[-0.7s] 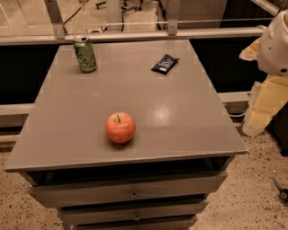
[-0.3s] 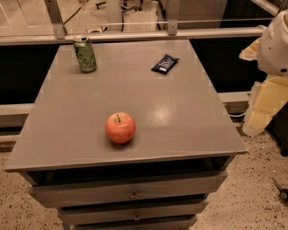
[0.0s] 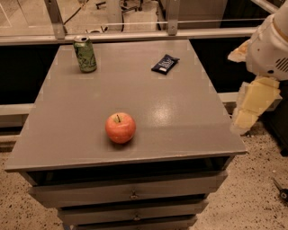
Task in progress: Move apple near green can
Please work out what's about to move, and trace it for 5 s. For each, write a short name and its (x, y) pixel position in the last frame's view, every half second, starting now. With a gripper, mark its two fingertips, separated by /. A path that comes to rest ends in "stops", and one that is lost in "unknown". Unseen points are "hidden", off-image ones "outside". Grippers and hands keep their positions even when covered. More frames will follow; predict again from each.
red apple: (121, 128) (121, 128) (121, 128) (121, 128) (121, 128) (122, 124) (128, 116) (134, 107) (137, 98) (137, 86) (136, 65)
robot gripper: (236, 131)/(230, 57) (189, 133)/(186, 68) (149, 143)/(148, 80) (127, 156)/(131, 94) (112, 156)/(120, 107) (112, 142)/(118, 107) (117, 131)/(122, 101) (124, 121)/(129, 92) (127, 111)/(132, 84) (127, 98)/(133, 73) (128, 75)/(133, 52)

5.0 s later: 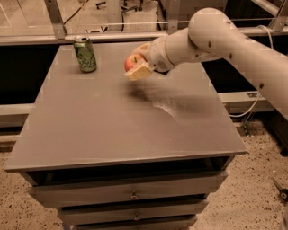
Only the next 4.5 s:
red apple: (136, 65) (128, 56) (121, 54) (114, 56) (111, 57) (109, 59) (106, 61) stops
robot gripper: (128, 75)/(133, 52) (120, 66)/(126, 44) (113, 63)/(119, 43) (106, 64)/(113, 44) (102, 65)/(110, 46) (100, 67)/(108, 47) (96, 74)/(105, 48) (107, 75)/(116, 41) (118, 75)/(128, 33) (125, 76)/(135, 28)

